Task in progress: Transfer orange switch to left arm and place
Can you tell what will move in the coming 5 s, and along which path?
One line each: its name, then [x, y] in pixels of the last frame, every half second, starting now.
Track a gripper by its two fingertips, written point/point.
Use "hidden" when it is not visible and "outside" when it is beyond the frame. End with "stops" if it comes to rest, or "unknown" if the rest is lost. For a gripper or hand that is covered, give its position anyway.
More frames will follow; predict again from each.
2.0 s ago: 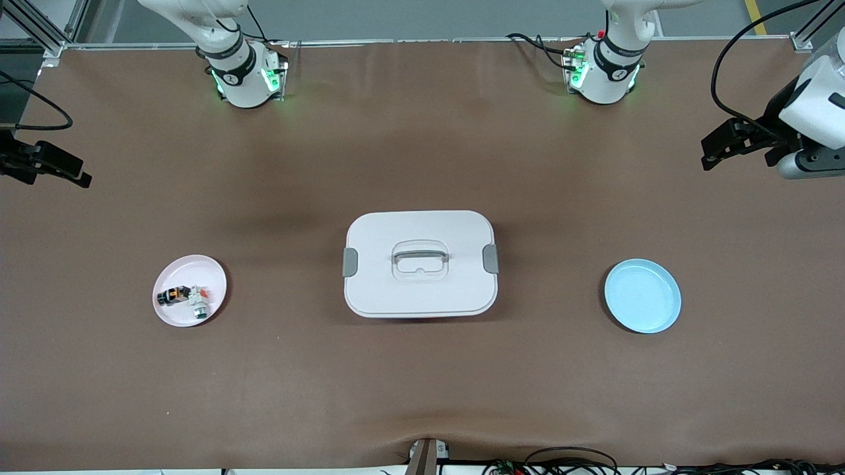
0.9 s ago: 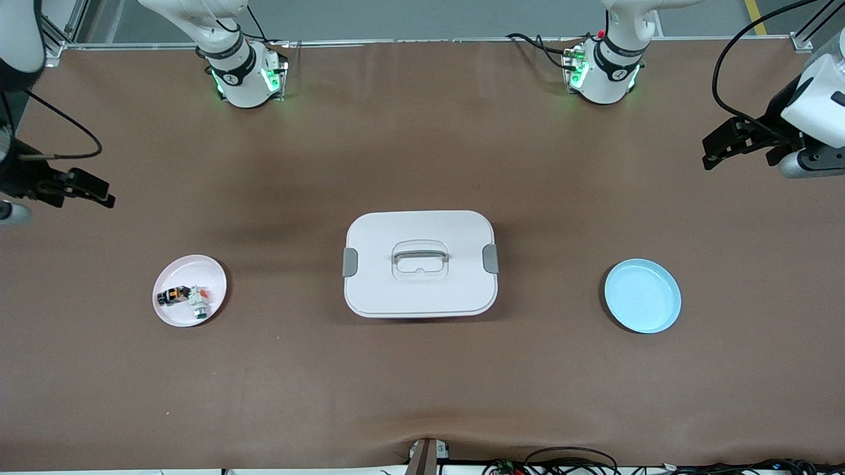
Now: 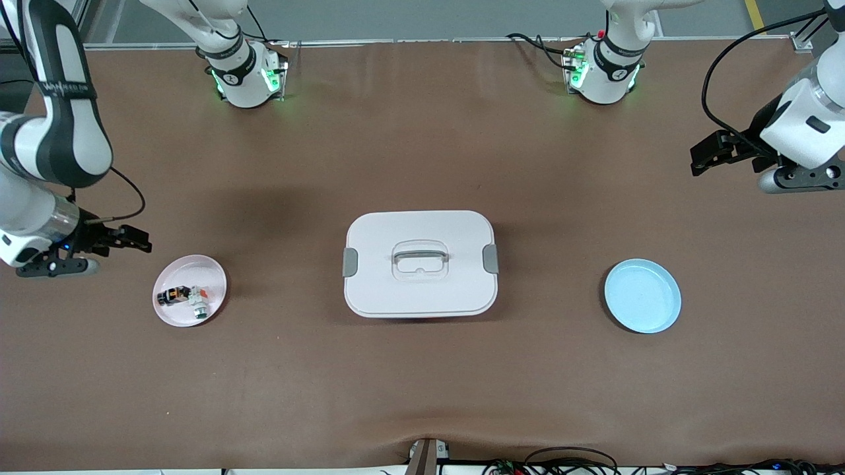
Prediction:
robot's right gripper: [111, 254]/[150, 250] [135, 276]/[171, 272] [139, 286]/[174, 282] [143, 297]/[178, 293] [149, 300]/[183, 295] [152, 299]/[186, 295] [153, 299]/[186, 294] [153, 299]/[187, 294] [154, 299]/[187, 295] stops

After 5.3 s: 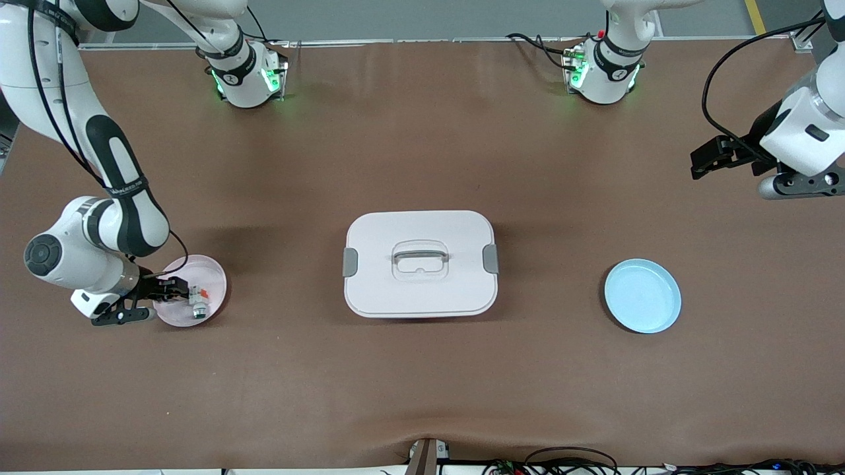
orange and black switch: [173, 293] [166, 288] [172, 282] [201, 275] [251, 260] [297, 247] [326, 248] [354, 248] [363, 245] [371, 241] [377, 239]
robot's left gripper: [695, 175]/[751, 171] [693, 175]/[749, 171] [689, 175]/[744, 172] [684, 172]/[739, 169] [682, 170]/[735, 167] [676, 172]/[728, 170] [656, 168]/[705, 167] [604, 176]/[643, 180] [489, 219]/[527, 220] [433, 227]/[469, 229] [427, 229]/[463, 231]
robot's right gripper: [160, 297]/[186, 293] [151, 293]/[176, 290] [160, 274]/[181, 282] [204, 263]/[220, 282] [241, 244]/[256, 270] [297, 227]/[309, 258] [349, 223]/[358, 257] [353, 229]/[361, 262] [358, 226]/[366, 261] [369, 219]/[377, 254] [376, 217]/[383, 252]

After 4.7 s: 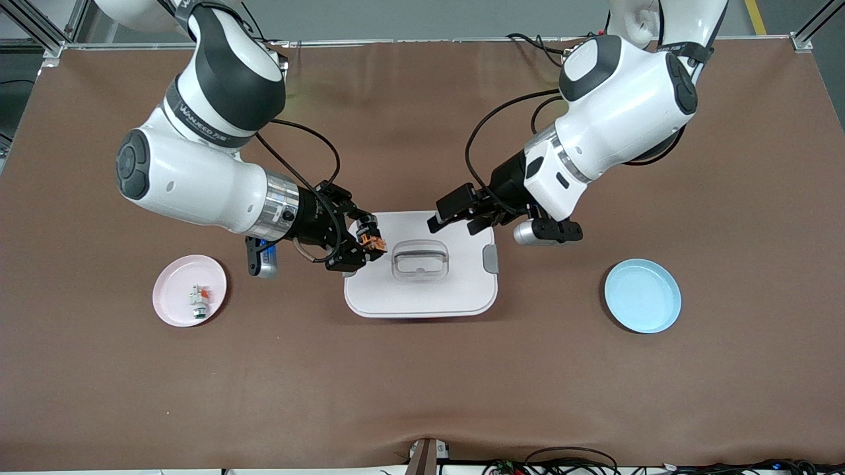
orange and black switch: [371, 241] [382, 238] [383, 239] [383, 239] [383, 241] [383, 243] [385, 244] [387, 244] [409, 245] [481, 247] [584, 238]
robot's left gripper: [431, 228]/[467, 230] [409, 232]/[445, 235] [392, 227]/[425, 229] [385, 232]/[417, 234] [378, 234]/[411, 237] [367, 240]/[397, 242] [369, 246]/[385, 247] [370, 246]/[386, 248] [386, 242]/[403, 244] [465, 254]/[481, 253] [583, 243]/[599, 238]
robot's right gripper: [369, 220]/[377, 254] [381, 215]/[387, 250] [382, 217]/[389, 252] [382, 218]/[389, 253] [382, 220]/[388, 255] [382, 220]/[388, 255] [381, 221]/[387, 257] [382, 221]/[388, 258] [378, 216]/[386, 263] [340, 219]/[368, 251] [246, 234]/[280, 252]

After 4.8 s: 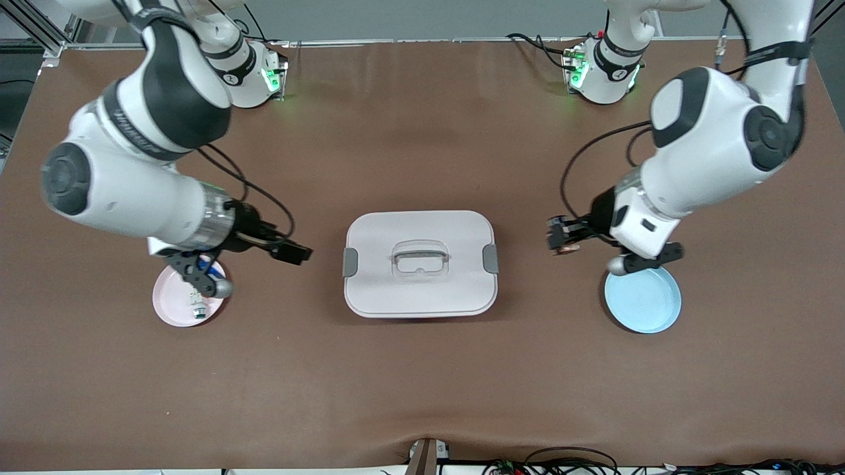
orange and black switch: [560, 239] [635, 236] [657, 265] [650, 282] [644, 294] stops
robot's left gripper: [549, 245]/[565, 241] [627, 243]/[644, 237] [651, 269]/[667, 263] [650, 293]/[664, 288] [638, 301]/[652, 296] [636, 307]/[659, 299] [679, 295]/[717, 280] [717, 236]/[770, 223] [699, 192]/[755, 181] [688, 173]/[743, 165] [707, 160]/[761, 157]
robot's right gripper: [276, 231]/[310, 253] [193, 239]/[233, 249] [122, 237]/[169, 237] [87, 203]/[138, 203] [69, 187]/[122, 188] [50, 183]/[101, 186] stops

